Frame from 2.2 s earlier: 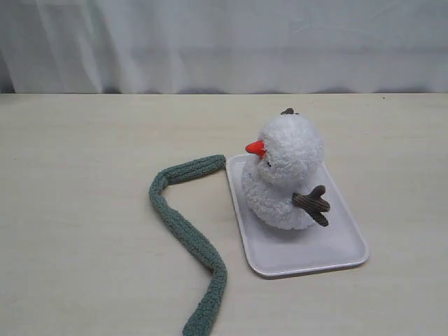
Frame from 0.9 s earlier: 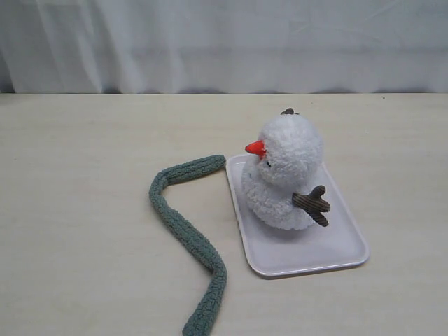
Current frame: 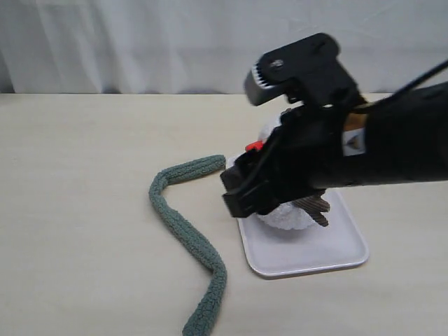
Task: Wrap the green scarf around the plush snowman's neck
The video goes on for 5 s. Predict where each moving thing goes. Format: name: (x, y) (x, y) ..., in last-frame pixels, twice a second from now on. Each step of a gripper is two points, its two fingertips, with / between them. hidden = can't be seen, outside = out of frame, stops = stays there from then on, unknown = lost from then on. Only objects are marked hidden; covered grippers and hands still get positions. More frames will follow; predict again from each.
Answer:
green scarf: (190, 237) (190, 237) (190, 237) (192, 231) (201, 205) (209, 179) (227, 161) (250, 151) (286, 161) (283, 162) (280, 165)
robot's right gripper: (224, 182)/(266, 155) (160, 225)/(198, 195) (149, 232)/(181, 204) (176, 228)/(188, 216) (181, 206)/(183, 204) (152, 143)/(155, 139) (260, 79)/(263, 76) (247, 102)/(250, 99) (316, 123)/(319, 120) (299, 108)/(302, 107) (295, 114)/(298, 113)

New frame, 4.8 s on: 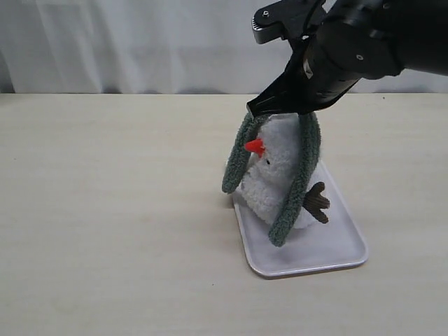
green scarf: (279, 165) (281, 165) (288, 165) (293, 160) (293, 163) (291, 167) (291, 167) (290, 168) (269, 177) (241, 182) (239, 174)
white plush snowman: (282, 172) (284, 172) (289, 174) (289, 171) (286, 172) (284, 174) (285, 174) (285, 175) (269, 183) (244, 190) (243, 181)
white rectangular tray: (295, 216) (295, 216) (295, 216) (295, 216) (295, 216) (295, 216) (295, 216) (295, 216) (280, 221) (254, 224) (246, 212)
robot's right gripper: (296, 103)/(299, 102) (300, 116)/(303, 114) (313, 123)/(316, 121) (337, 114)/(340, 112) (324, 127)/(342, 117) (311, 123)/(340, 109) (272, 144)/(318, 121) (267, 155)/(311, 132) (269, 161)/(286, 145) (248, 186)/(247, 162) (243, 163)/(238, 140)

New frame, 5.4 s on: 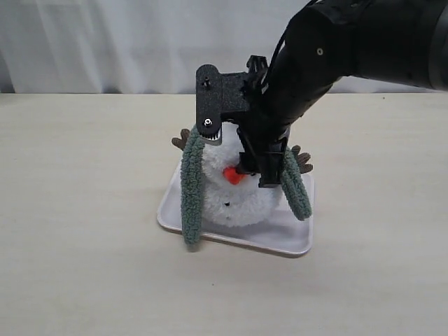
robot's right gripper: (242, 171)/(239, 120) (252, 127)/(276, 78) (307, 164)/(330, 149) (292, 197)/(311, 183) (287, 197)/(313, 183) (268, 194)/(270, 193) (268, 223)/(270, 223) (266, 236)/(278, 232) (278, 261)/(302, 252) (283, 142)/(285, 141) (202, 76)/(205, 74)

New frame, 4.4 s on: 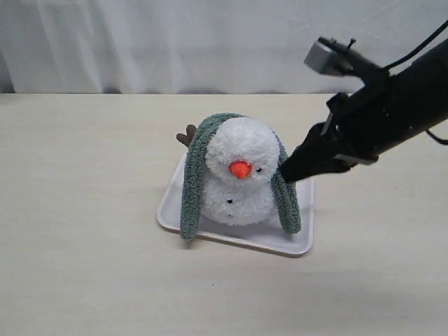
green scarf: (235, 171) (235, 171) (236, 178) (236, 185) (238, 188) (239, 188) (239, 188) (239, 188) (239, 188) (240, 190) (240, 195)
white plush snowman: (242, 171) (242, 171) (243, 174) (244, 178) (246, 177) (246, 175) (246, 175) (246, 175) (246, 175) (247, 177) (247, 179)
robot's right gripper: (283, 177)/(286, 175) (215, 67)/(217, 66) (197, 115)/(199, 114) (217, 137)/(219, 135) (214, 158)/(215, 156) (208, 129)/(232, 110) (296, 138)/(330, 120) (293, 233)/(320, 214) (287, 211)/(315, 197) (307, 231)/(310, 229) (304, 274)/(306, 273)

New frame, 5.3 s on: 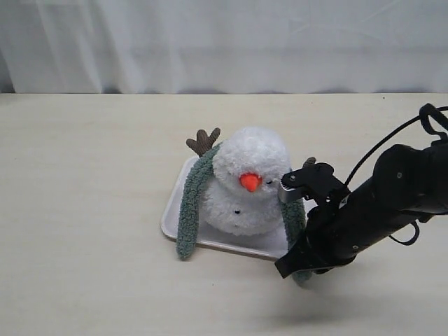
green scarf: (241, 199) (241, 199) (241, 200) (242, 198) (246, 190) (246, 188) (256, 193) (266, 198) (261, 199) (255, 199) (255, 199)
white plush snowman: (247, 181) (247, 180) (247, 180) (249, 178) (253, 171) (250, 168) (252, 173) (253, 177) (255, 177) stops
white rectangular tray: (244, 209) (244, 209) (244, 209) (245, 207) (247, 201) (246, 200) (248, 203) (250, 205) stops
robot's right gripper: (294, 266)/(302, 261) (238, 306)/(267, 283) (181, 260)/(217, 240) (163, 246)/(199, 234) (178, 237)/(207, 229) (175, 235)/(178, 233) (254, 236)/(256, 234) (267, 255)/(269, 252) (273, 278)/(304, 247) (296, 242)/(336, 222) (290, 247)/(323, 236)

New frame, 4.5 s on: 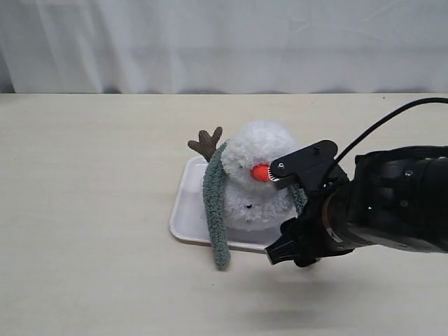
green scarf: (255, 199) (255, 199) (249, 200) (241, 202) (237, 203) stops
white plush snowman: (256, 176) (257, 176) (254, 179) (248, 184) (243, 183) (241, 180) (240, 176) stops
white rectangular tray: (251, 206) (251, 206) (250, 207) (246, 211) (242, 213) (240, 209) stops
robot's right gripper: (294, 243)/(333, 225) (287, 246)/(318, 236) (276, 242)/(279, 241) (230, 237)/(233, 236) (197, 252)/(233, 241) (187, 247)/(224, 239) (216, 257)/(219, 256) (233, 253)/(236, 252) (192, 277)/(228, 256) (171, 251)/(212, 230) (175, 228)/(219, 206)

